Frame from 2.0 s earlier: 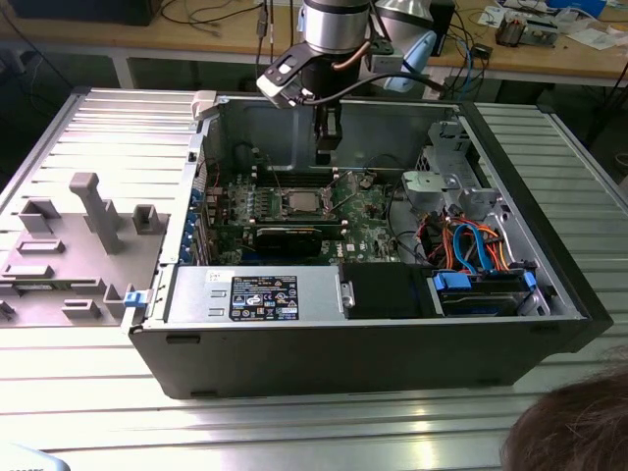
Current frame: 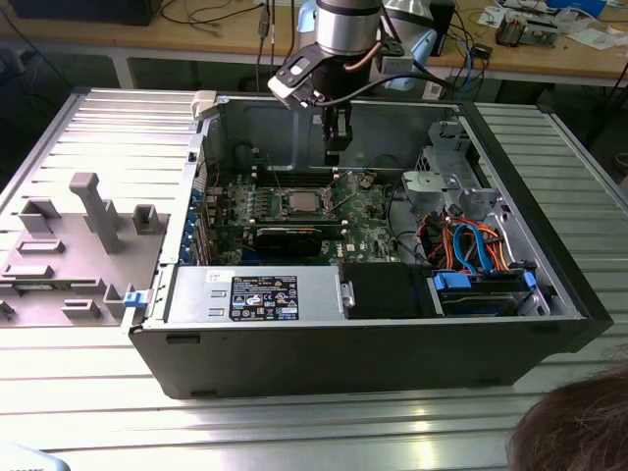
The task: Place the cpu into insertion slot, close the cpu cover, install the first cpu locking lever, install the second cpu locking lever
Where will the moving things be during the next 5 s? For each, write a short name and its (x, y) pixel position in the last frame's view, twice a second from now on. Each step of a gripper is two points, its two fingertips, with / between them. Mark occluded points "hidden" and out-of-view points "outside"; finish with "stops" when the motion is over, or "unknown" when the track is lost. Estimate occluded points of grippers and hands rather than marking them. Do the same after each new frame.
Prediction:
gripper: (330, 165)/(330, 164) (332, 165)/(332, 165) (334, 165)/(334, 165) (336, 165)/(336, 165) (337, 165)/(337, 165) (339, 165)/(339, 165) (340, 165)/(340, 165) stops

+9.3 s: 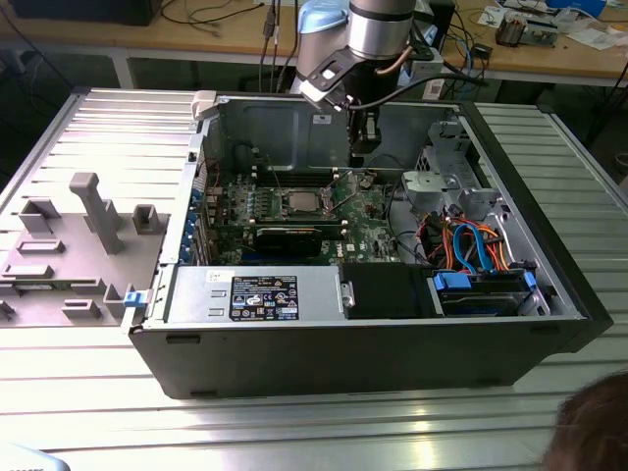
gripper: (355, 167)/(355, 166) (356, 167)/(356, 166) (356, 167)/(356, 166) (357, 167)/(357, 167) (359, 167)/(359, 167) (360, 167)/(360, 167) (361, 168)/(361, 168) (366, 168)/(366, 168) (367, 169)/(367, 168) stops

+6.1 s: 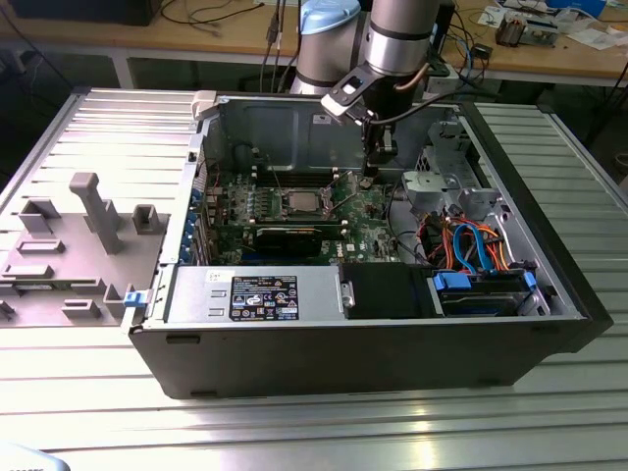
gripper: (369, 175)/(368, 175) (368, 176)/(368, 176) (368, 177)/(368, 177) (368, 178)/(368, 178) (367, 181)/(367, 181) (361, 181)/(361, 181) (359, 181)/(359, 180) stops

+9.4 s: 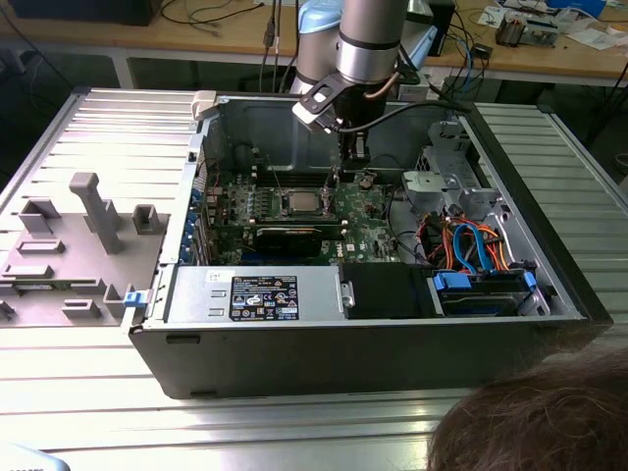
metal CPU socket cover: (331, 186) (330, 186) (329, 186) (329, 186) (328, 186) (327, 186) (326, 186) (323, 189) (307, 199) stops
gripper: (346, 181)/(345, 181) (344, 181)/(344, 181) (343, 181)/(343, 181) (342, 181)/(342, 181) (341, 181)/(341, 181) (340, 181)/(340, 181) (339, 181)/(339, 181) (339, 181)/(339, 181) (338, 181)/(338, 181) (336, 181)/(336, 181) (331, 181)/(331, 181)

